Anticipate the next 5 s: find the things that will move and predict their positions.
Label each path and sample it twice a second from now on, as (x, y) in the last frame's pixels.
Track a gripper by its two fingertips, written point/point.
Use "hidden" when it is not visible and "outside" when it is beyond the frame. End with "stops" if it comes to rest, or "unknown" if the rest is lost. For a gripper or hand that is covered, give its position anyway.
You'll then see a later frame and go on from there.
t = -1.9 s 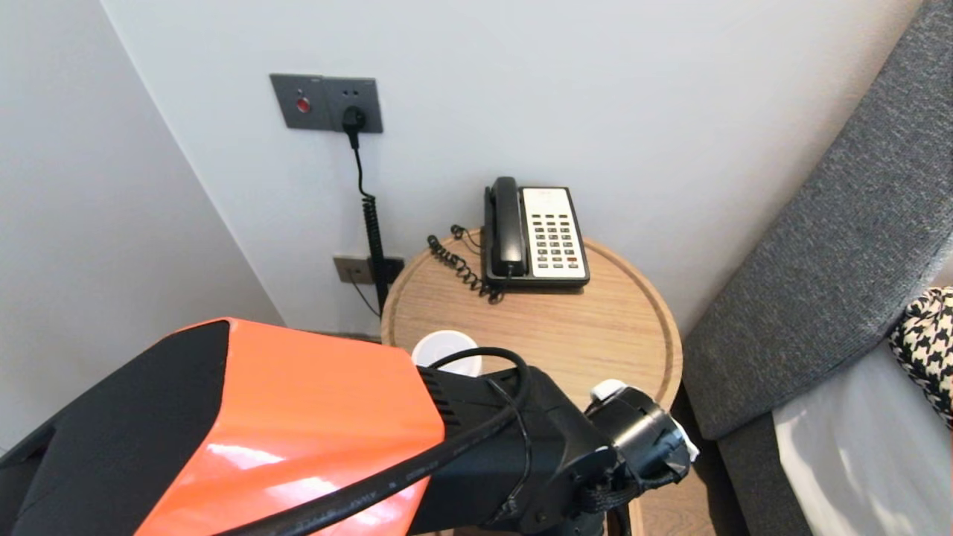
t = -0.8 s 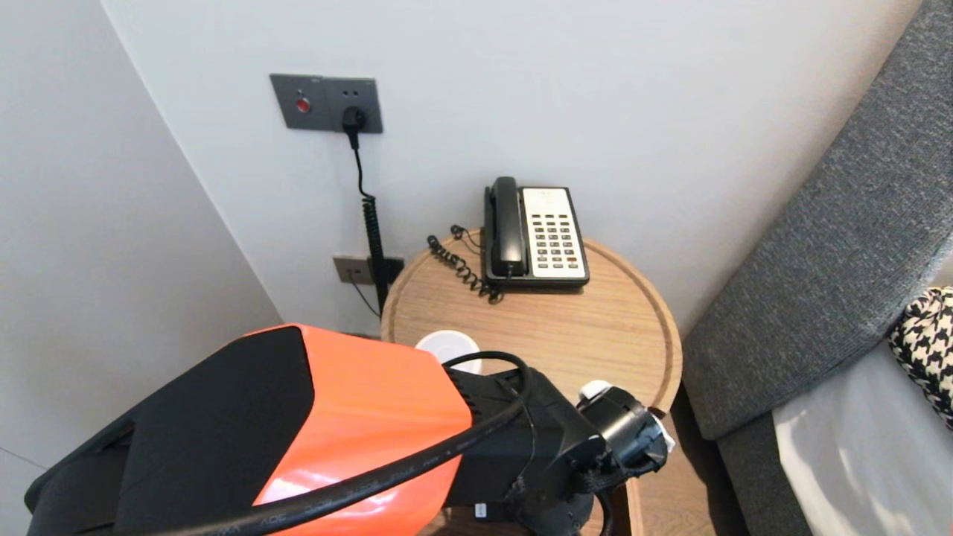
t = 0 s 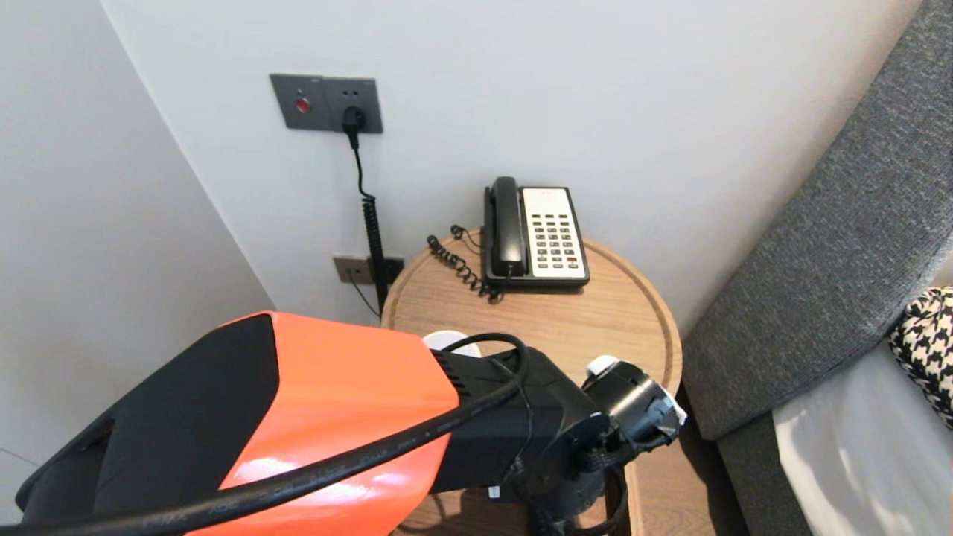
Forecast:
robot's left gripper: (496, 471)/(581, 468) (494, 472)/(576, 468) (487, 480)/(569, 477) (486, 484)/(570, 482) (484, 484)/(571, 483) (492, 459)/(577, 457) (491, 459)/(576, 459) (488, 470)/(574, 470) (490, 485)/(577, 487) (486, 494)/(571, 496) (486, 495)/(569, 498)

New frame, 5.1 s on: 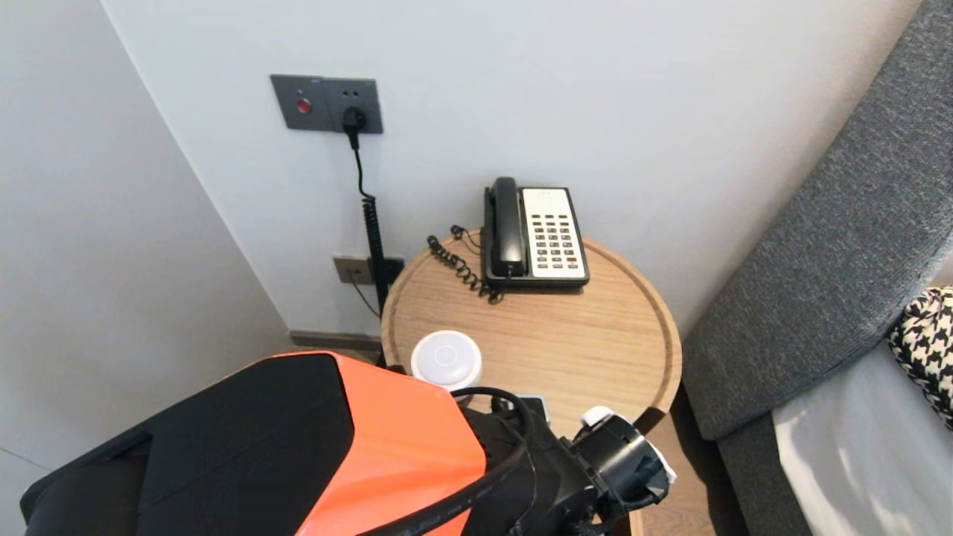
robot's left gripper: (486, 495)/(568, 498) (487, 489)/(569, 490) (502, 486)/(561, 487) (510, 488)/(548, 489) (508, 491)/(547, 492) (505, 488)/(545, 490) (509, 506)/(551, 507) (509, 509)/(551, 509) (510, 510)/(554, 509) outside/(557, 535) (513, 533)/(560, 532)

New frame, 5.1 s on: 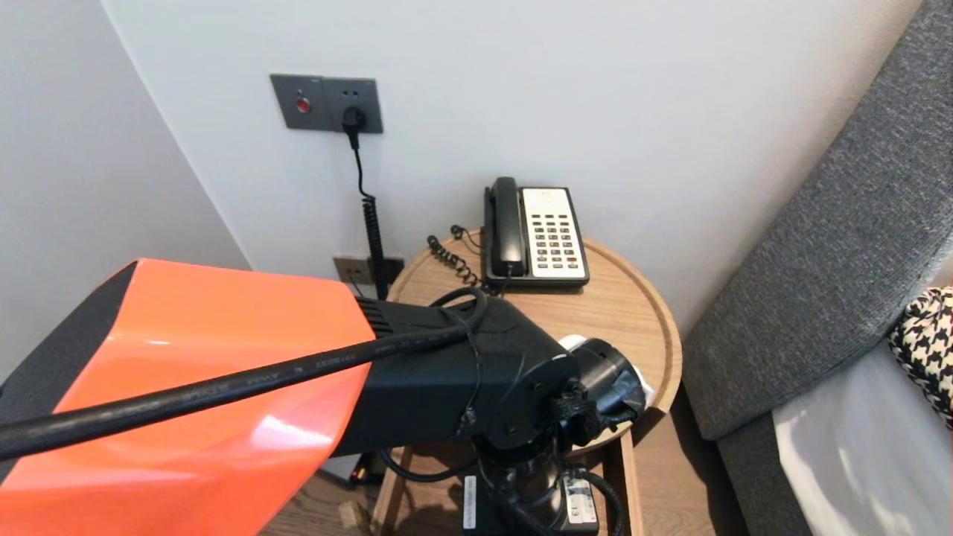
black remote control: hidden hidden hidden hidden (527, 494) (542, 456) (551, 410) (549, 392) (540, 378) (535, 373) (535, 372)
robot's left gripper: (512, 534)/(560, 534) outside outside outside outside (529, 437)/(588, 439) (536, 378)/(585, 379) (534, 380)/(578, 381) (526, 369)/(566, 368) (520, 364)/(559, 364) (513, 362)/(567, 363)

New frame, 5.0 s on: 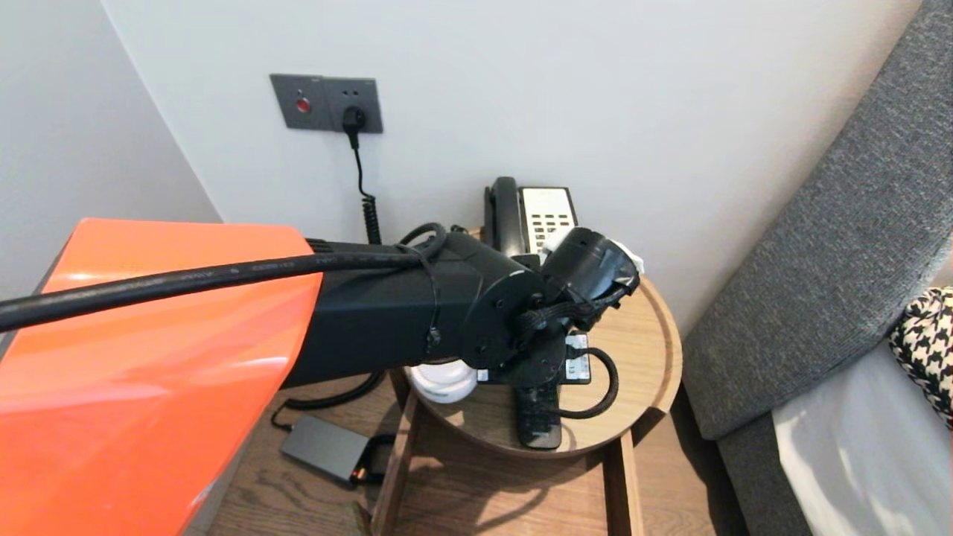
wooden drawer with curved front: (509, 509) (509, 509) (509, 509) (509, 509) (509, 509) (509, 509) (509, 509) (509, 509) (510, 504) (514, 487) (518, 457)
robot's left gripper: (513, 362)/(567, 363) (514, 345)/(595, 347) (472, 311)/(574, 311) (413, 387)/(425, 389) (329, 533)/(331, 534) outside outside outside outside outside (434, 502)/(436, 502)

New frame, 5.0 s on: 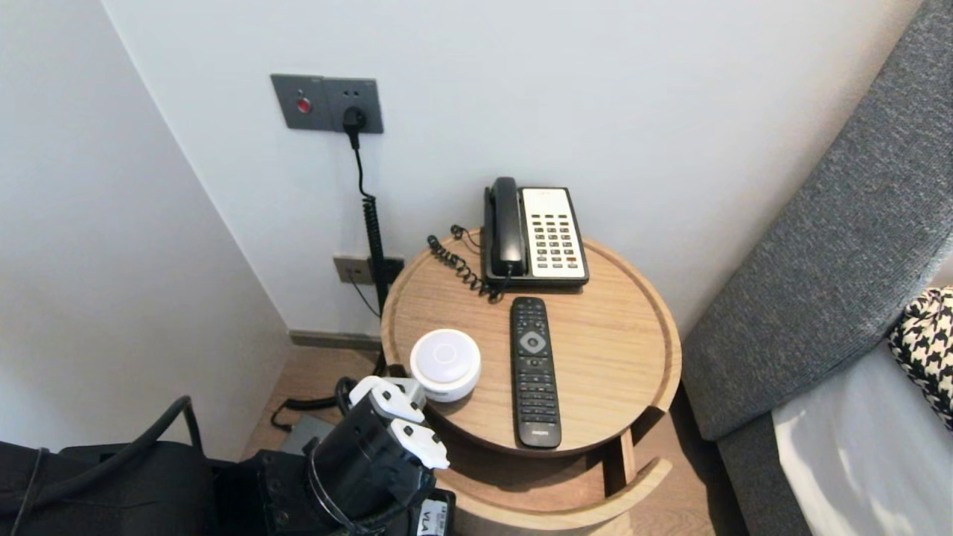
wooden drawer with curved front: (518, 457) (520, 439) (520, 437) (520, 436) (520, 436) (520, 436) (520, 436) (520, 432) (521, 424) stops
robot's left gripper: (434, 502)/(436, 502) (428, 463)/(430, 463) (436, 447)/(437, 448) (426, 462)/(428, 463) (426, 529)/(428, 530) (449, 511)/(450, 511) (461, 495)/(462, 495) (463, 483)/(465, 484) (468, 472)/(470, 473) (472, 463)/(474, 463) (456, 479)/(458, 479)

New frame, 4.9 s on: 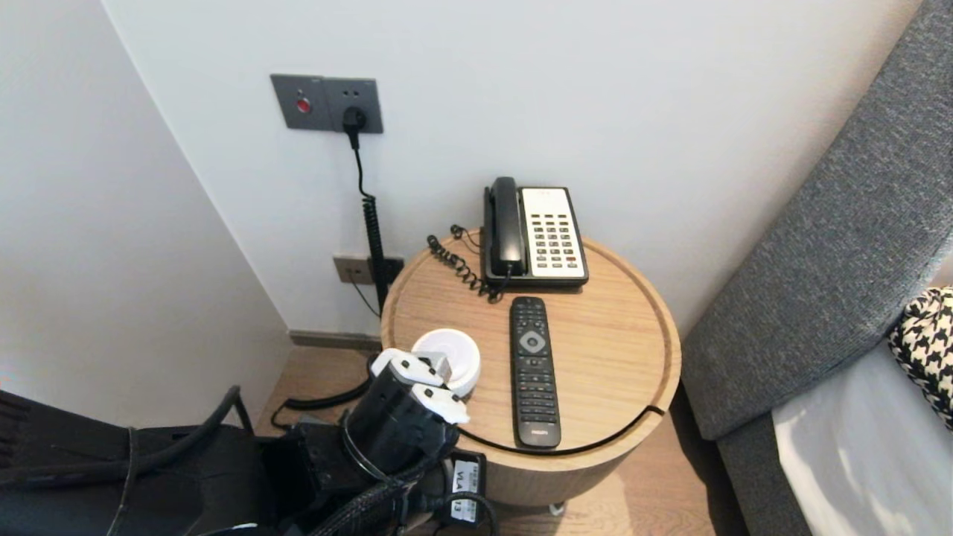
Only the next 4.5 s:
robot's left gripper: (468, 465)/(470, 466) outside (223, 489)/(225, 489) outside outside outside outside outside stops

